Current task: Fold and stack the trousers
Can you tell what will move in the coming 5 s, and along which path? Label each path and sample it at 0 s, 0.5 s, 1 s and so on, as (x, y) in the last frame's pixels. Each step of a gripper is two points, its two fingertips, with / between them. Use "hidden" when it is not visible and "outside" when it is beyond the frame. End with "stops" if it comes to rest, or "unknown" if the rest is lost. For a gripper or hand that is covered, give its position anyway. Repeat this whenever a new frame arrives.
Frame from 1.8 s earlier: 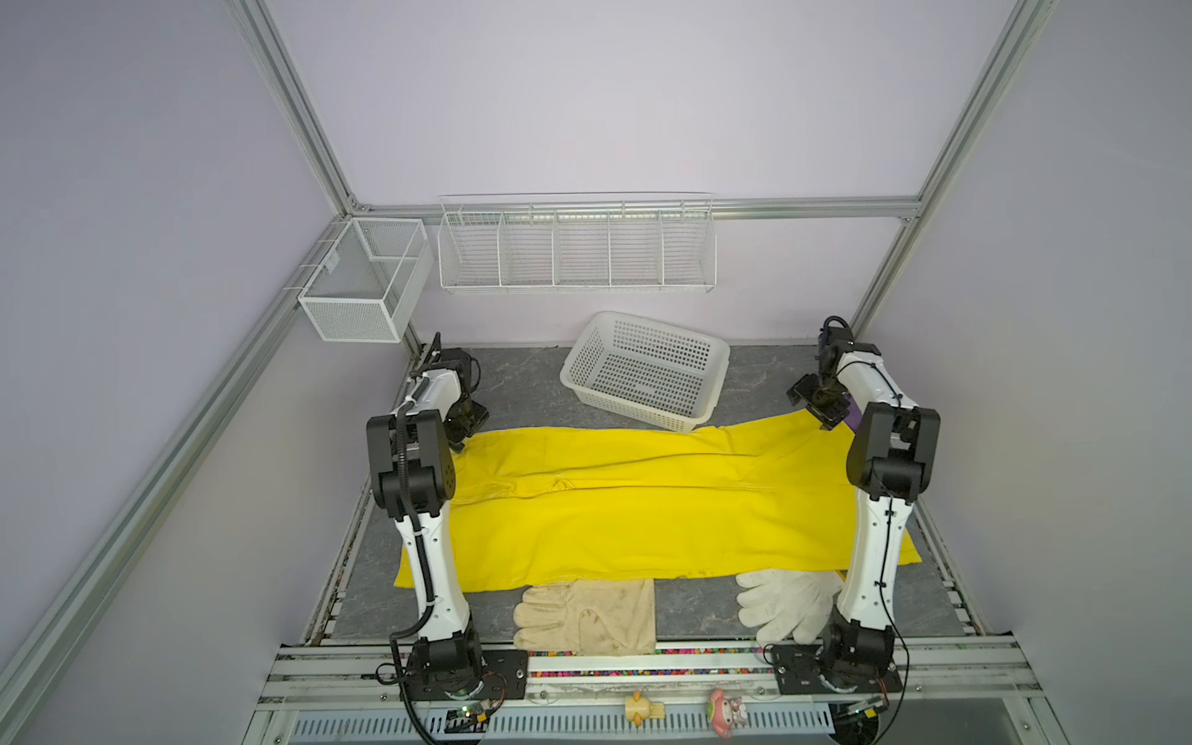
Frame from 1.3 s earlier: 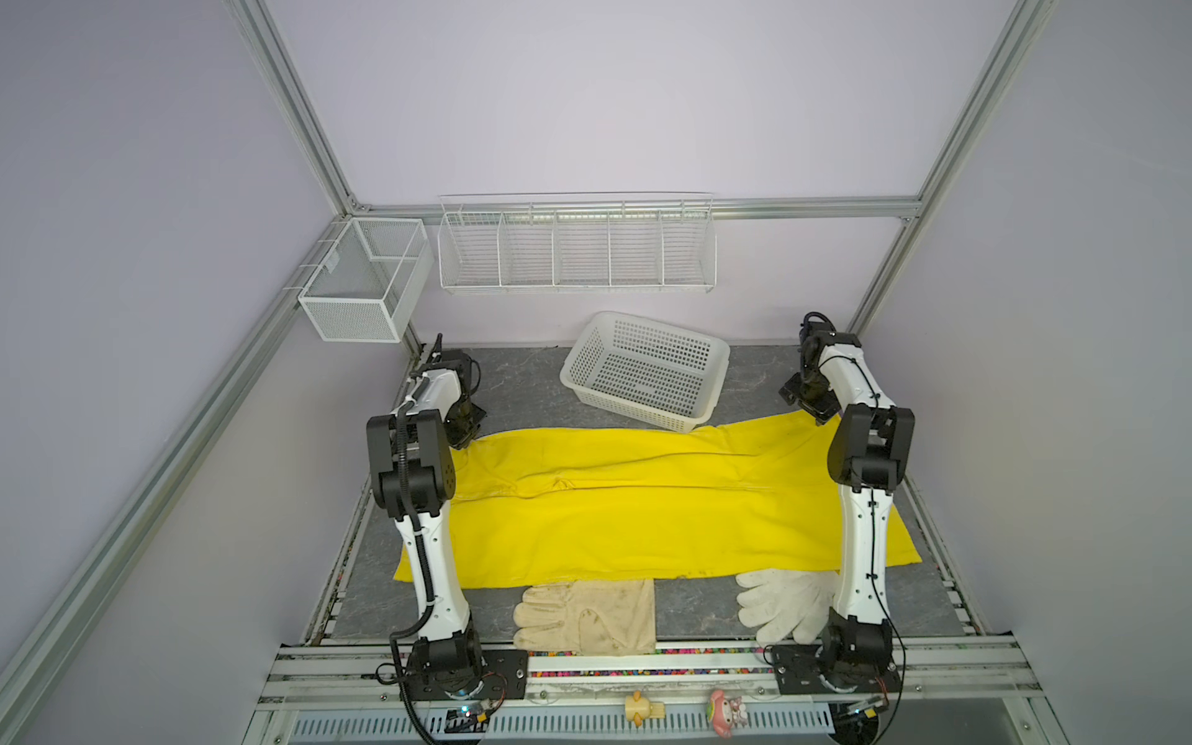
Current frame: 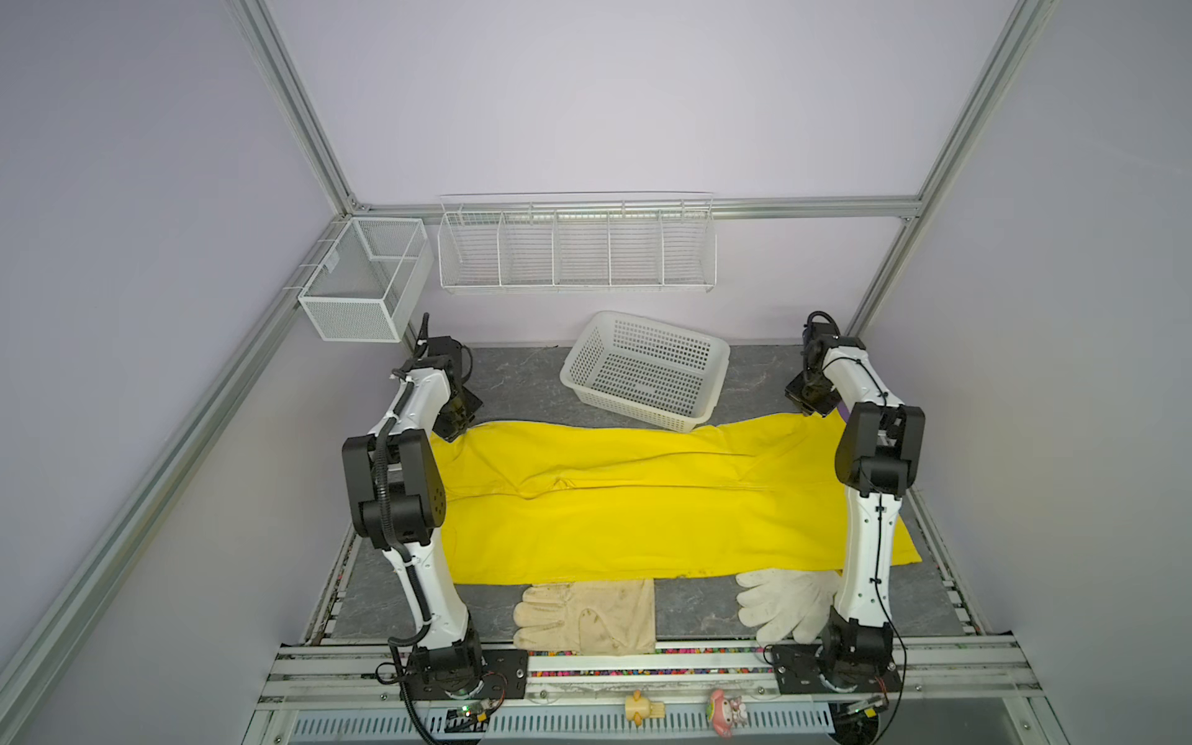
yellow trousers: (656, 499) (656, 495) (656, 491) (656, 489) (661, 500) (674, 520) (674, 520) (672, 511) (665, 495) (665, 502) (670, 513)
robot's left gripper: (464, 429)/(464, 429) (455, 424)/(455, 424) (445, 435)/(446, 435) (450, 416)/(450, 416) (455, 436)/(455, 436) (447, 484)/(448, 483) (455, 520)/(455, 519) (462, 513)/(462, 512) (460, 472)/(461, 471) (455, 469)/(456, 469) (463, 522)/(466, 520)
robot's right gripper: (806, 412)/(808, 413) (827, 380)/(827, 381) (848, 383)/(848, 384) (861, 368)/(862, 369) (862, 419)/(863, 420) (877, 468)/(879, 469) (856, 534)/(858, 535) (847, 515)/(848, 517) (853, 489)/(854, 490) (879, 490)/(881, 491) (874, 523)/(876, 525)

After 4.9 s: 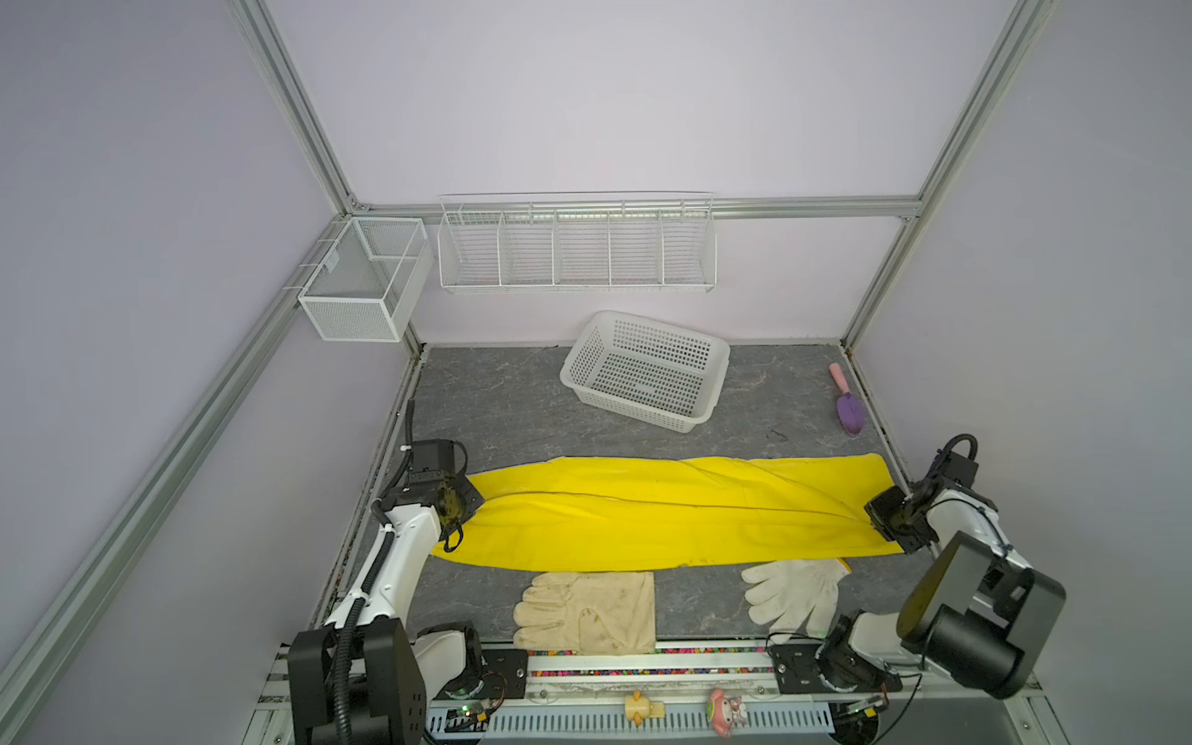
robot's left gripper: (462, 511)/(463, 510) (455, 531)/(470, 515) (463, 542)/(476, 516) (459, 548)/(460, 547) (441, 514)/(441, 514) (437, 545)/(438, 544) (438, 550)/(441, 546) (425, 544)/(445, 520) (464, 533)/(484, 511) (455, 534)/(475, 516) (443, 525)/(467, 503)
robot's right gripper: (874, 524)/(875, 525) (873, 523)/(875, 525) (872, 521)/(873, 522) (877, 517)/(878, 519) (892, 512)/(894, 513) (887, 552)/(888, 553) (878, 538)/(892, 555) (885, 512)/(911, 543) (847, 512)/(875, 540) (850, 499)/(885, 526) (852, 494)/(888, 512)

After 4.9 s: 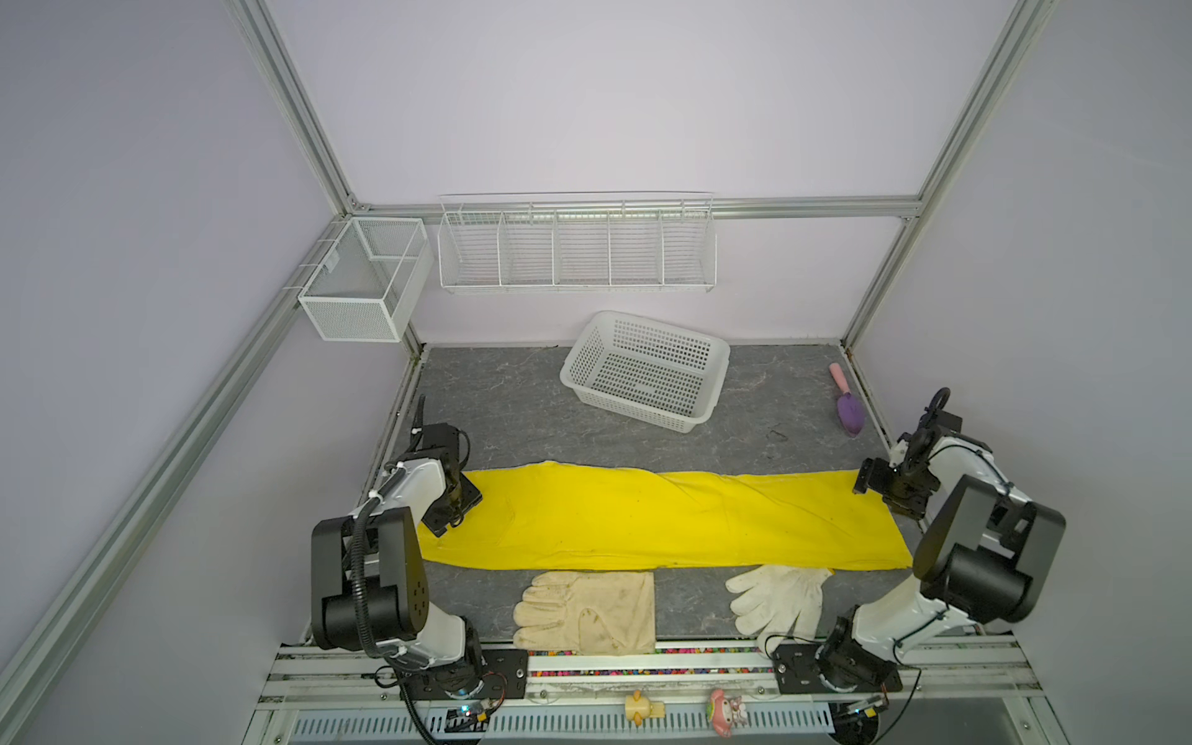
yellow trousers: (661, 520) (661, 520) (661, 519) (659, 515) (646, 511) (597, 512) (586, 512) (581, 516) (579, 518) (576, 517) (568, 514)
robot's left gripper: (443, 527)/(466, 507) (445, 508)/(475, 482) (453, 508)/(482, 482) (455, 505)/(485, 479) (458, 502)/(487, 477) (459, 501)/(489, 475) (459, 500)/(489, 474) (459, 505)/(490, 480) (459, 508)/(490, 483) (459, 511)/(490, 486) (486, 521)/(515, 495)
robot's right gripper: (855, 491)/(891, 510) (857, 497)/(893, 511) (861, 506)/(870, 509) (855, 471)/(859, 473) (795, 445)/(799, 446) (681, 431)/(684, 432) (590, 437)/(594, 439) (569, 470)/(573, 471) (565, 473)/(570, 475) (549, 487)/(565, 493) (595, 484)/(620, 487)

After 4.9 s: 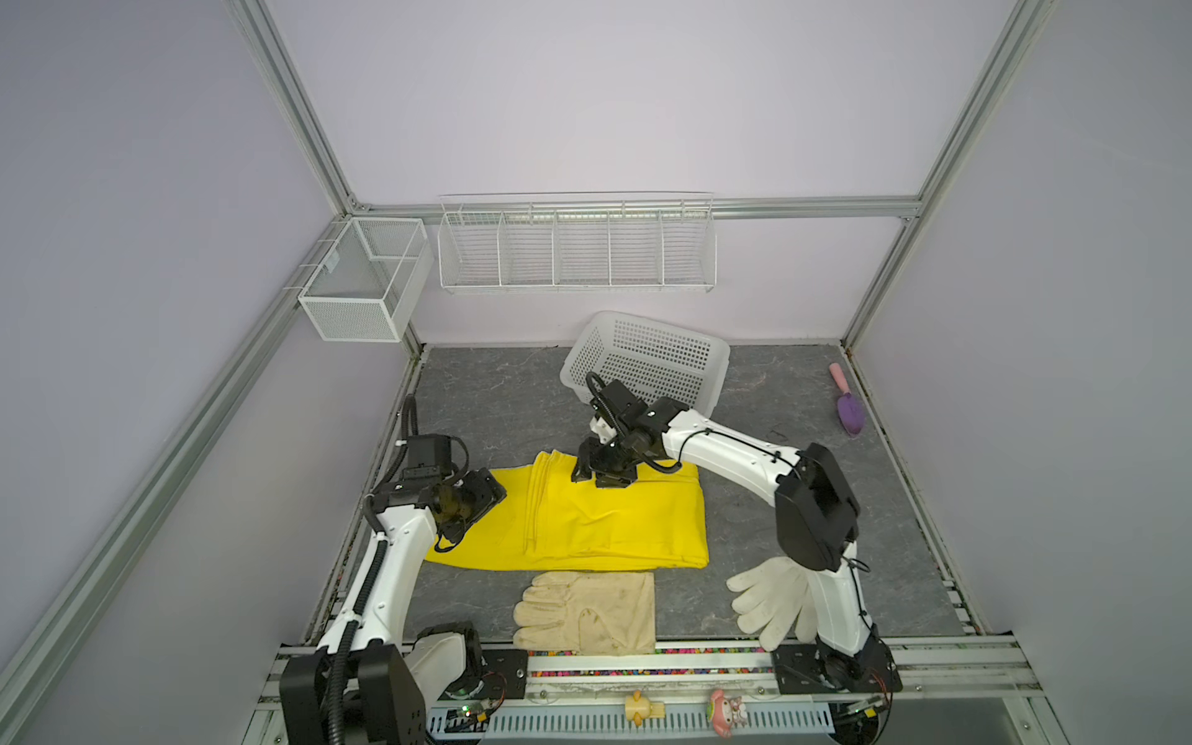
robot's left gripper: (474, 519)/(503, 492) (520, 541)/(548, 522) (531, 542)/(553, 531) (537, 539)/(549, 532) (543, 536)/(544, 536) (552, 521)/(552, 521) (564, 512)/(565, 511) (542, 538)/(542, 538) (530, 546)/(533, 544) (506, 536)/(527, 526) (490, 517)/(519, 502)
robot's right gripper: (572, 479)/(595, 485) (673, 537)/(702, 522) (687, 560)/(709, 535) (686, 566)/(695, 540) (690, 553)/(694, 538) (701, 537)/(703, 531) (716, 526)/(720, 516) (710, 549)/(717, 526) (677, 515)/(695, 497) (681, 509)/(711, 507) (686, 514)/(691, 514)

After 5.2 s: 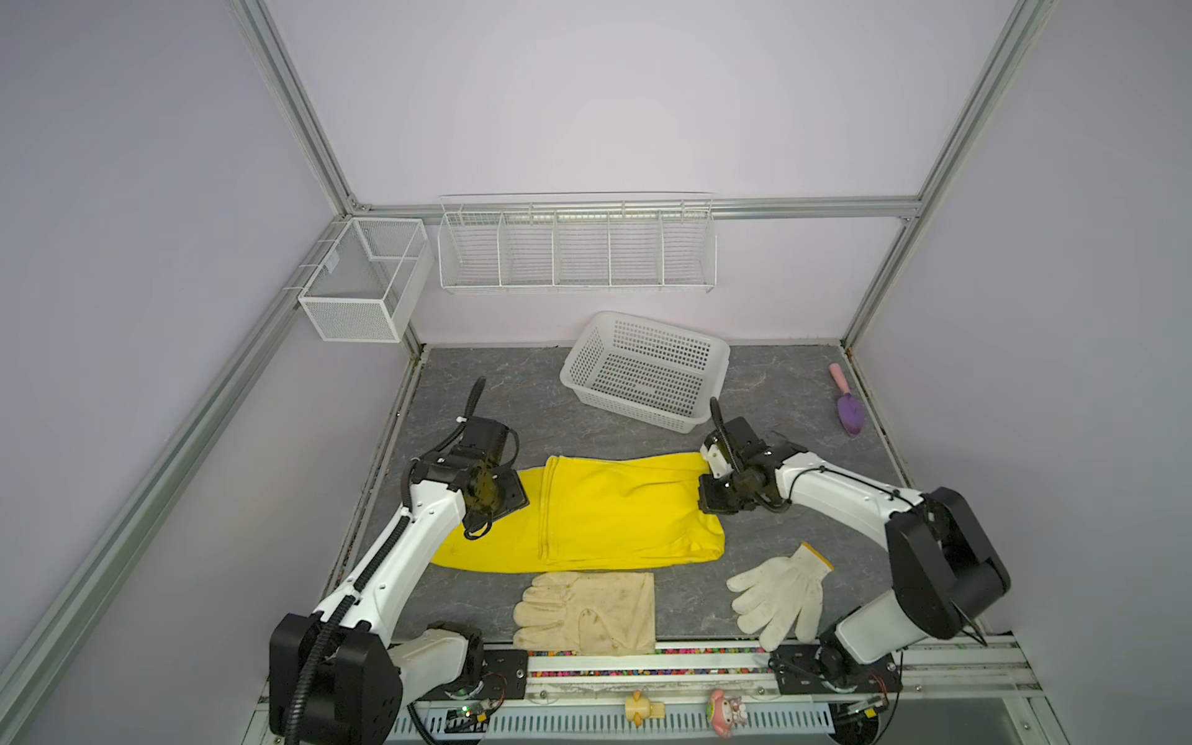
yellow trousers: (577, 514) (663, 499) (651, 500) (622, 504) (613, 508) stops
robot's left gripper: (490, 515)/(520, 499) (474, 507)/(501, 491) (504, 520)/(523, 506) (522, 523)/(534, 513) (530, 525)/(536, 521) (519, 528)/(526, 523) (515, 506)/(536, 491) (528, 485)/(543, 476) (530, 494)/(540, 489) (521, 477)/(537, 472) (541, 437)/(558, 438)
robot's right gripper: (701, 506)/(704, 506) (780, 476)/(783, 476) (713, 467)/(716, 468) (614, 466)/(617, 466) (567, 489)/(574, 489) (543, 489)/(564, 490) (620, 477)/(641, 475) (648, 488)/(667, 479) (664, 487)/(676, 481) (664, 495)/(677, 488) (640, 506)/(657, 495)

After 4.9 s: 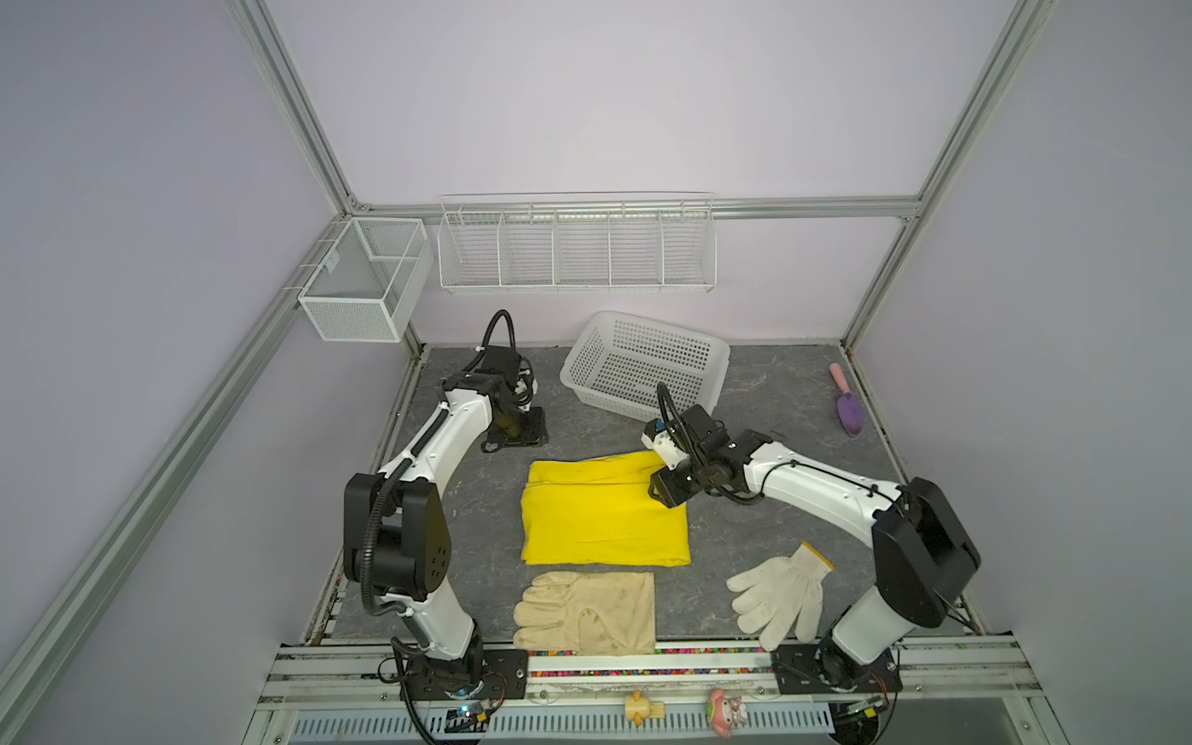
yellow trousers: (605, 510) (605, 510) (580, 512) (554, 504) (544, 501) stops
robot's left gripper: (529, 441)/(548, 440) (558, 462)/(570, 463) (519, 492)/(532, 491) (472, 477)/(497, 472) (533, 445)/(548, 442) (544, 432)/(554, 431) (554, 435)/(561, 434) (558, 429)/(558, 429) (539, 420)/(540, 420) (520, 422)/(532, 422) (519, 450)/(536, 447)
robot's right gripper: (650, 495)/(666, 484) (628, 527)/(646, 515) (594, 495)/(610, 479) (550, 486)/(568, 467) (582, 493)/(605, 483) (591, 480)/(615, 480) (594, 480)/(616, 481) (593, 479)/(615, 480) (607, 477)/(621, 477) (605, 474)/(621, 473) (573, 468)/(594, 465)

